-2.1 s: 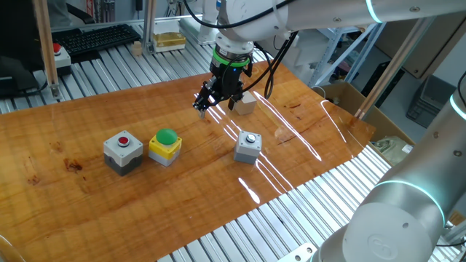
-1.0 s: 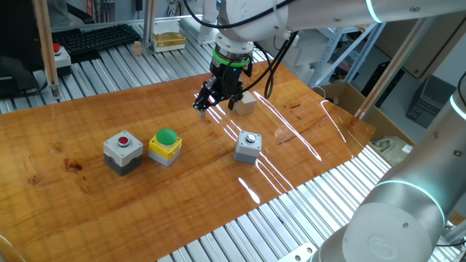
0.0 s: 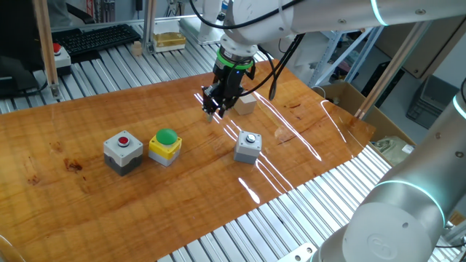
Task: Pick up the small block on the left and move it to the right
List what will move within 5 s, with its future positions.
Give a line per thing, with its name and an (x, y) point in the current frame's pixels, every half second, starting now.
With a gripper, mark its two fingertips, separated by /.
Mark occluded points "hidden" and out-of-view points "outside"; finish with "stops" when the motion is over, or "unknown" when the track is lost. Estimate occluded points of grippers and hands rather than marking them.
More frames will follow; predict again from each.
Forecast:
gripper: (207, 120)/(222, 116) (214, 119)/(215, 119) (215, 114)/(215, 114) (220, 106)/(220, 106) (226, 101)/(226, 101) (231, 95)/(231, 95) (235, 94)/(235, 94) (239, 100)/(239, 100) stops

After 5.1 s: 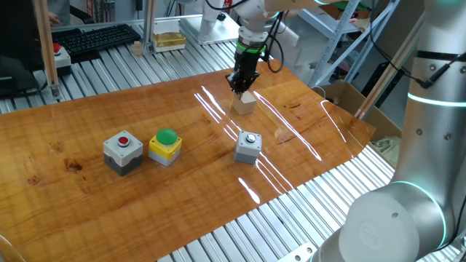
gripper: (238, 99)/(238, 99) (239, 100)/(239, 100) (239, 100)/(239, 100) (241, 99)/(243, 98) (242, 97)/(254, 93) (241, 96)/(258, 91) (241, 97)/(257, 92) (237, 99)/(258, 94) (237, 102)/(254, 98) (237, 103)/(253, 98) (239, 103)/(250, 100)

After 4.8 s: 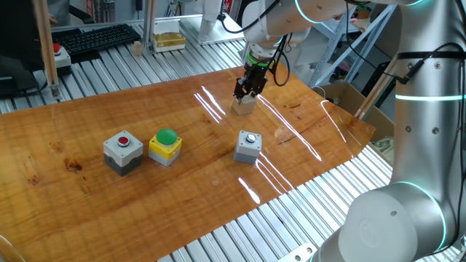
small wooden block: (245, 103) (239, 102) (230, 100) (215, 102) (204, 108) (204, 109) (204, 109) (199, 111) (195, 112) (184, 117) (166, 124)
gripper: (239, 103)/(251, 100) (232, 101)/(244, 98) (218, 99)/(231, 96) (203, 104)/(217, 101) (197, 109)/(212, 107) (197, 110)/(211, 106) (197, 110)/(210, 105) (198, 111)/(210, 104) (187, 113)/(200, 108) (166, 119)/(182, 115) (153, 125)/(170, 122)

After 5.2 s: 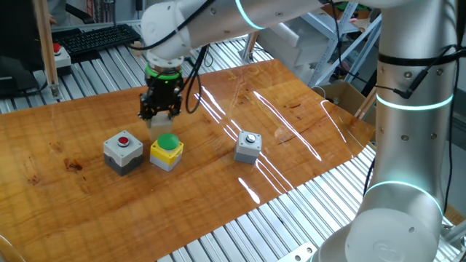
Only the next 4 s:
gripper: (151, 127)/(169, 124) (148, 130)/(165, 127) (143, 125)/(160, 122) (143, 128)/(161, 125) (143, 129)/(160, 126) (142, 127)/(160, 125) (141, 117)/(161, 115) (151, 108)/(175, 104) (186, 108)/(197, 104)

